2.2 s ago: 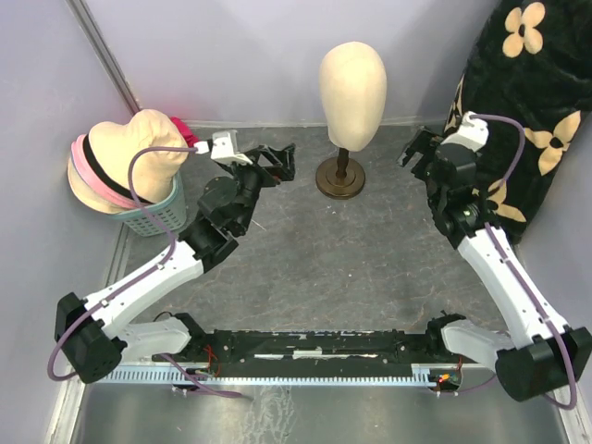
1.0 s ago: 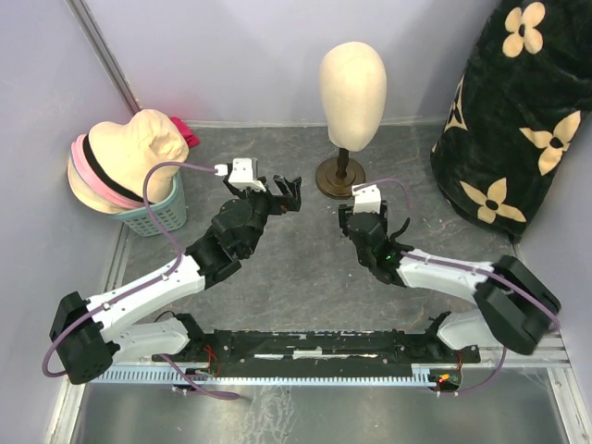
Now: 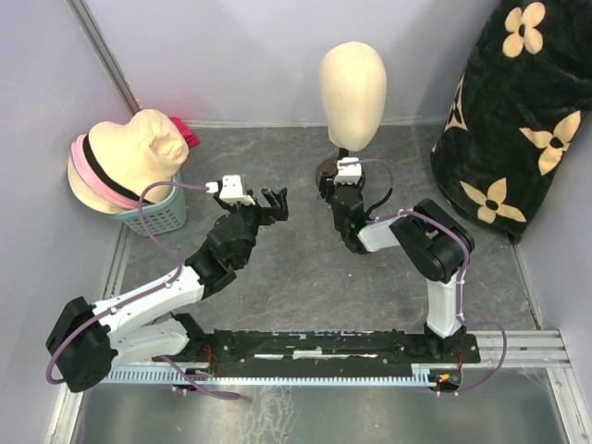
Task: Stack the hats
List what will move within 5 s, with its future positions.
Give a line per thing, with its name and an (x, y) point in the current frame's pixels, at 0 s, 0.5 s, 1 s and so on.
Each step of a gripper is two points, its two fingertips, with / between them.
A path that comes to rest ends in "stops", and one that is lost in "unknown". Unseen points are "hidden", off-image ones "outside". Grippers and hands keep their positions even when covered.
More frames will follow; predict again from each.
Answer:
cream mannequin head on stand: (350, 117) (350, 117) (349, 115) (346, 112) (345, 111) (345, 111) (345, 111) (345, 111) (340, 127) (335, 144) (336, 155)
robot's left gripper: (253, 190)/(283, 187) (247, 190)/(276, 187) (245, 189)/(274, 186) (243, 190)/(271, 186) (255, 187)/(283, 183) (287, 163)/(303, 152) (314, 152)/(317, 141) (334, 150)/(335, 139) (335, 162)/(336, 150) (330, 181)/(332, 168) (330, 199)/(332, 186)
robot's right gripper: (324, 176)/(345, 176) (324, 169)/(344, 169) (330, 165)/(346, 165) (336, 164)/(339, 164) (342, 174)/(352, 174) (358, 148)/(367, 153) (350, 129)/(355, 135) (343, 134)/(346, 141) (336, 144)/(340, 151) (325, 165)/(329, 172) (328, 181)/(334, 187)

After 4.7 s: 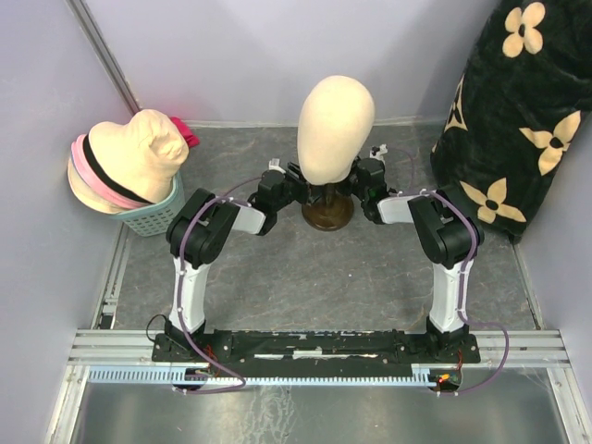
cream mannequin head on stand: (334, 150) (337, 157) (339, 163) stops
robot's left gripper: (329, 187)/(331, 174) (328, 200)/(330, 186) (314, 194)/(320, 176) (281, 188)/(290, 168) (194, 149)/(207, 122) (111, 135)/(122, 96) (95, 169)/(95, 132) (113, 201)/(111, 166) (113, 198)/(110, 163) (114, 199)/(112, 164) (113, 193)/(113, 159)
robot's right gripper: (324, 170)/(329, 177) (332, 179)/(339, 185) (354, 170)/(367, 179) (371, 176)/(385, 185) (389, 164)/(406, 173) (405, 126)/(426, 135) (403, 97)/(424, 106) (395, 97)/(417, 104) (397, 90)/(420, 96) (397, 92)/(421, 97) (396, 103)/(419, 108)

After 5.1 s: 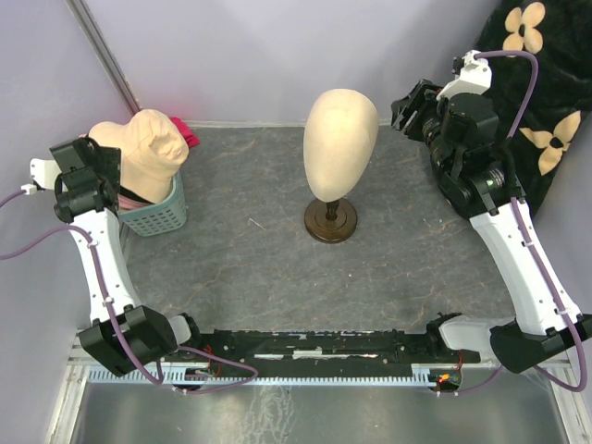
robot's left gripper: (112, 191)/(113, 157) (111, 181)/(114, 148) (107, 180)/(112, 147) (117, 186)/(122, 155) (114, 174)/(119, 145) (120, 178)/(124, 150) (122, 177)/(125, 155) (123, 168)/(124, 158) (124, 163)/(124, 163) (124, 164)/(124, 164) (124, 156)/(124, 156)
robot's right gripper: (396, 102)/(419, 108) (397, 99)/(420, 104) (402, 103)/(425, 108) (401, 103)/(424, 109) (398, 105)/(421, 109) (396, 105)/(419, 110) (398, 106)/(419, 110) (401, 106)/(420, 110) (401, 107)/(421, 110) (363, 57)/(387, 54) (232, 116)/(253, 101)

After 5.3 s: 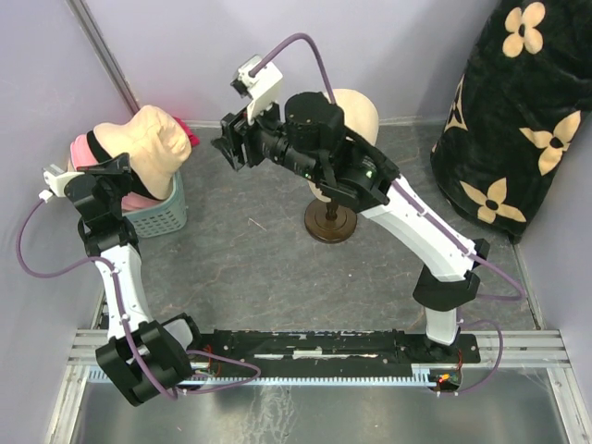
teal plastic basket: (147, 199) (147, 203) (146, 207) (146, 210) (145, 211) (146, 212) (146, 215) (146, 220) (146, 224) (145, 229) (149, 233)
cream bucket hat: (144, 151) (143, 154) (142, 158) (141, 161) (141, 164) (142, 167) (141, 172) (140, 177) (139, 179) (134, 183) (136, 184)
black hat: (132, 162) (131, 165) (130, 169) (129, 172) (129, 175) (130, 178) (129, 183) (129, 189) (128, 192) (125, 197) (128, 199)
pink hat: (117, 171) (116, 175) (115, 179) (115, 182) (114, 183) (114, 185) (112, 189) (110, 195) (109, 199) (105, 207) (109, 214)
beige brimmed hat: (111, 179) hidden hidden hidden hidden hidden hidden (105, 203) (104, 207) (100, 217) (103, 223)
robot's left gripper: (123, 155)/(123, 155) (121, 152)/(121, 152) (116, 154)/(116, 154) (117, 163)/(117, 163) (119, 171)/(119, 171) (122, 178)/(122, 178) (126, 189)/(126, 189) (128, 197)/(128, 197) (131, 203)/(131, 203) (134, 209)/(134, 209) (135, 212)/(135, 212)
robot's right gripper: (212, 139)/(232, 122) (198, 173)/(215, 156) (188, 190)/(204, 172) (178, 223)/(192, 206) (173, 233)/(190, 220) (168, 209)/(187, 200) (169, 215)/(186, 207) (168, 216)/(184, 210) (167, 220)/(179, 214) (167, 222)/(175, 218) (172, 218)/(175, 217)

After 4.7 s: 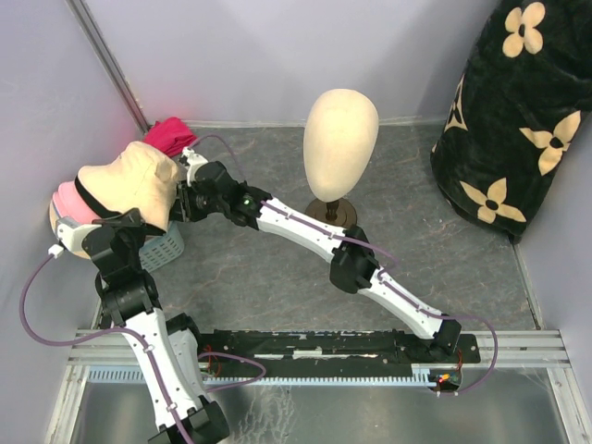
teal plastic basket: (143, 231) (151, 234) (159, 237) (179, 234) (183, 225) (183, 225) (182, 226) (177, 235) (179, 244) (202, 246) (224, 247)
cream bucket hat: (131, 184) (138, 184) (146, 184) (169, 180) (185, 173) (181, 176) (180, 177) (173, 178) (176, 182) (205, 183) (233, 184)
black hat: (123, 199) (130, 199) (137, 199) (159, 192) (174, 182) (169, 185) (169, 187) (163, 190) (165, 192) (191, 190) (217, 189)
pink hat: (103, 212) (111, 215) (121, 217) (146, 211) (156, 198) (153, 198) (152, 199) (149, 214) (153, 225) (181, 226) (207, 227)
beige brimmed hat: (97, 222) (105, 224) (114, 226) (139, 220) (150, 208) hidden hidden (138, 227) (143, 236) (173, 238) (200, 239)
robot's left gripper: (135, 210)/(135, 210) (136, 212)/(136, 212) (141, 208)/(141, 208) (156, 196)/(156, 196) (177, 185)/(177, 185) (171, 192)/(171, 192) (171, 194)/(171, 194) (171, 194)/(171, 194) (172, 192)/(172, 192) (187, 188)/(187, 188) (224, 184)/(224, 184)
robot's right gripper: (169, 219)/(174, 217) (173, 217)/(176, 216) (190, 215)/(193, 213) (215, 212)/(216, 211) (223, 213)/(224, 213) (215, 216)/(225, 212) (206, 221)/(219, 216) (208, 217)/(214, 216) (213, 214)/(213, 214) (237, 217)/(237, 217) (266, 220)/(266, 220)

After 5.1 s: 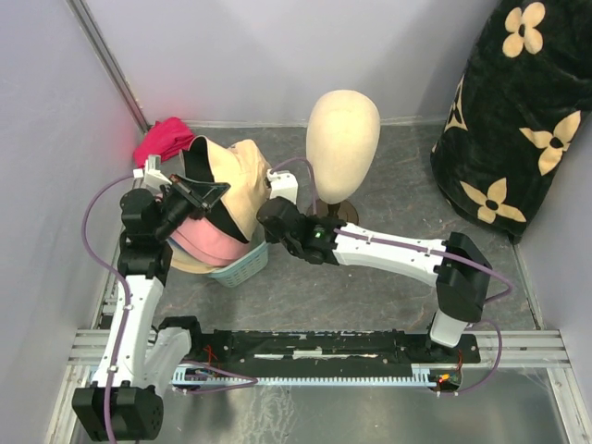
cream mannequin head on stand: (341, 164) (342, 165) (342, 165) (342, 165) (342, 165) (342, 165) (342, 165) (342, 165) (342, 164) (340, 155) (338, 141)
robot's left gripper: (227, 185)/(227, 185) (220, 189)/(220, 189) (214, 191)/(214, 191) (215, 191)/(215, 191) (216, 189)/(216, 189) (217, 188)/(217, 188) stops
robot's right gripper: (269, 221)/(269, 221) (266, 227)/(278, 223) (276, 235)/(292, 225) (317, 253)/(332, 243) (350, 253)/(362, 251) (356, 247)/(365, 252) (336, 237)/(342, 244) (335, 238)/(341, 246) (335, 240)/(342, 248) (328, 228)/(335, 236) (331, 213)/(337, 221)

